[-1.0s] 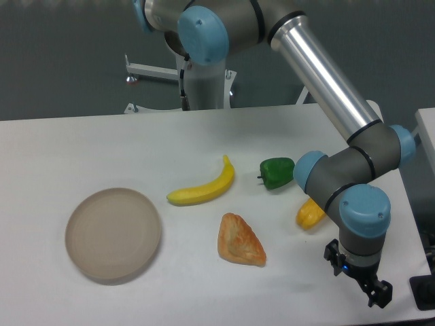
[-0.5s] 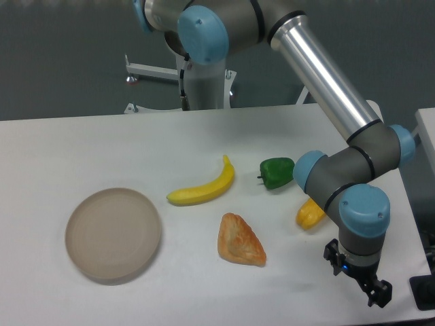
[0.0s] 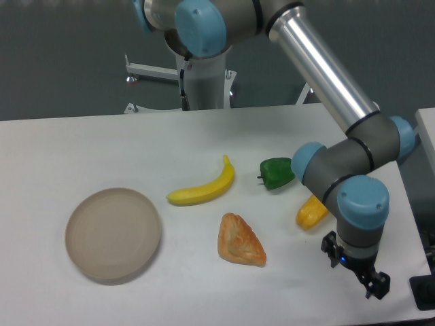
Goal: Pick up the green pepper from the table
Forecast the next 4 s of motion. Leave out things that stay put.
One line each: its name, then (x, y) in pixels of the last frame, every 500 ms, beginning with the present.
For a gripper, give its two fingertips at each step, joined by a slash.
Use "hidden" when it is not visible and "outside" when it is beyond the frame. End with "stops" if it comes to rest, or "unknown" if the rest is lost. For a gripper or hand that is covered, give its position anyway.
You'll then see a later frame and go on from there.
gripper: (370, 295)/(338, 267) (353, 249)/(323, 222) (329, 200)/(304, 173) (314, 176)/(293, 149) (300, 180)/(280, 154) (297, 178)/(278, 151) (290, 178)/(272, 151) (287, 177)/(271, 154) (285, 174)/(277, 162)

